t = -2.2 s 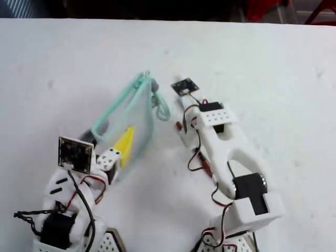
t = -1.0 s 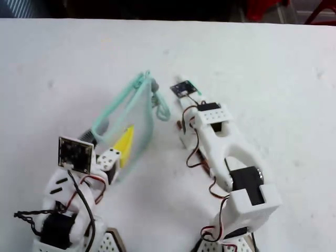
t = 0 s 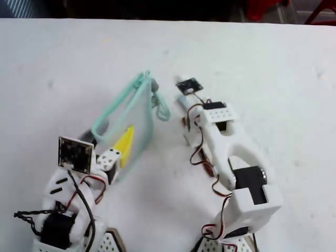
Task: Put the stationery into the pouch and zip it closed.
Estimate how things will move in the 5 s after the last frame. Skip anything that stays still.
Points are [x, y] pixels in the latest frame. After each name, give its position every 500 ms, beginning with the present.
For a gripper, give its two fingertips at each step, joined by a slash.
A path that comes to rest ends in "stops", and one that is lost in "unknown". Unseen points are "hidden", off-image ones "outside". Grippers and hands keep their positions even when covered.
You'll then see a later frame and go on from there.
teal mesh zipper pouch: [128, 124] [128, 124] [128, 124] [128, 124] [130, 125] [132, 127] stops
black pen with brown ends: [198, 148] [204, 138] [213, 132] [231, 128] [188, 109] [146, 91] [121, 85] [124, 96] [126, 107] hidden hidden
left gripper: [107, 121]/[133, 125] [107, 121]/[133, 125] [107, 121]/[133, 125] [107, 121]/[133, 125] [111, 122]/[137, 128] [115, 124]/[142, 131] [118, 124]/[145, 132] [118, 124]/[145, 132] [118, 124]/[145, 132] [118, 124]/[145, 132] [115, 123]/[142, 131]
right gripper: [195, 146]/[200, 144] [201, 138]/[206, 135] [210, 132]/[216, 130] [228, 126]/[234, 126] [182, 106]/[189, 103] [137, 86]/[144, 80] [110, 78]/[118, 70] [112, 88]/[119, 80] [113, 98]/[121, 91] [115, 98]/[128, 85] [130, 88]/[147, 74]

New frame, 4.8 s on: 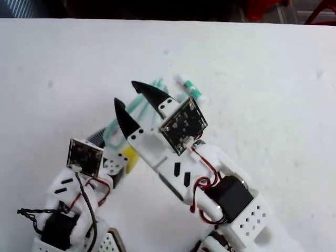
teal mesh zipper pouch: [134, 129] [130, 126] [126, 124] [125, 123] [128, 124] stops
left gripper: [118, 124]/[145, 132] [111, 122]/[138, 128] [106, 119]/[131, 125] [107, 119]/[130, 124] [112, 120]/[136, 126] [114, 121]/[138, 127] [115, 121]/[140, 127] stops
right gripper: [116, 98]/[132, 81] [152, 74]/[170, 62] [182, 56]/[202, 49] [187, 64]/[205, 59] [185, 78]/[202, 73] [184, 87]/[200, 83] [184, 91]/[200, 86] [186, 92]/[201, 87] [188, 93]/[201, 88] [188, 94]/[199, 88] [188, 94]/[198, 89]

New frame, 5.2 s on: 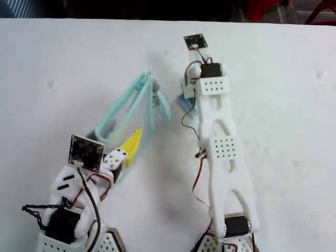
green and white glue stick: [192, 90] hidden hidden hidden [205, 29] [211, 7] [196, 47] [173, 88] [134, 88] [105, 97] [111, 100]
right gripper: [188, 94]/[197, 89] [190, 88]/[199, 84] [192, 82]/[201, 78] [195, 62]/[206, 59] [199, 36]/[212, 32] [202, 12]/[220, 8] [185, 53]/[205, 47] [163, 93]/[181, 84] [125, 93]/[141, 81] [96, 100]/[110, 88] [103, 103]/[116, 91]

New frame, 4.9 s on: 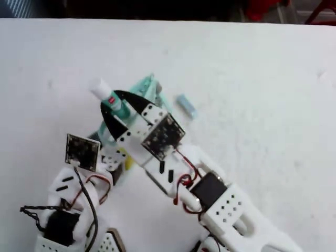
teal mesh zipper pouch: [131, 127] [132, 128] [133, 129] [132, 128] [131, 126] [129, 125] [121, 122] [114, 120] [113, 120] [113, 120] [116, 120]
left gripper: [114, 124]/[141, 130] [115, 124]/[142, 130] [115, 124]/[143, 131] [115, 124]/[141, 130] [115, 123]/[138, 128] [114, 123]/[135, 127] [102, 120]/[125, 123] [94, 120]/[119, 120] [93, 120]/[119, 119] [93, 120]/[119, 119] [99, 120]/[124, 120]
right gripper: [102, 102]/[115, 91] [108, 107]/[122, 93] [115, 111]/[130, 95] [133, 95]/[150, 82] [159, 67]/[178, 58] [177, 56]/[196, 49] [179, 81]/[196, 75] [180, 101]/[195, 94] [181, 108]/[194, 101] [182, 108]/[192, 103] [182, 108]/[191, 103]

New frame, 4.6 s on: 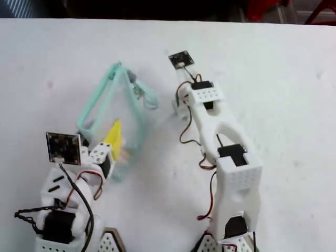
teal mesh zipper pouch: [113, 120] [117, 120] [120, 121] [123, 123] [123, 123] [123, 123] [123, 123] [124, 123] [125, 123] [128, 125] [125, 124]
light blue eraser: hidden hidden hidden hidden hidden [189, 78] [189, 63] [164, 82] [147, 75] [120, 86] [112, 92]
left gripper: [93, 120]/[119, 119] [100, 119]/[126, 121] [105, 119]/[131, 122] [110, 121]/[136, 126] [110, 121]/[136, 126] [110, 121]/[136, 126] [110, 121]/[136, 125] [111, 121]/[136, 126] [112, 122]/[139, 126] [115, 123]/[141, 129] [114, 123]/[138, 129]
right gripper: [182, 108]/[191, 103] [182, 108]/[191, 103] [182, 108]/[191, 103] [182, 108]/[191, 103] [182, 104]/[192, 99] [185, 82]/[196, 77] [182, 66]/[196, 61] [156, 84]/[171, 75] [138, 77]/[153, 67] [113, 87]/[126, 78] [105, 93]/[117, 84]

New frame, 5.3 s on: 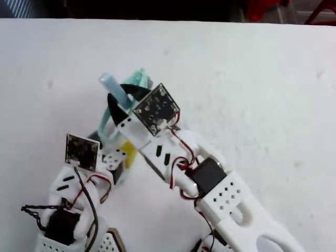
teal mesh zipper pouch: [127, 124] [131, 126] stops
light blue eraser: [117, 92] [126, 93] [121, 97] [125, 95] [129, 93] [126, 95] [123, 96] [122, 96] [124, 96] [135, 96] [126, 97]
right gripper: [109, 93]/[121, 85] [120, 99]/[134, 87] [117, 104]/[130, 94] [123, 103]/[138, 91] [121, 91]/[142, 74] [109, 81]/[133, 59] [107, 87]/[128, 69] [106, 89]/[122, 75] [108, 89]/[120, 80] [119, 87]/[131, 78] [111, 89]/[122, 79]

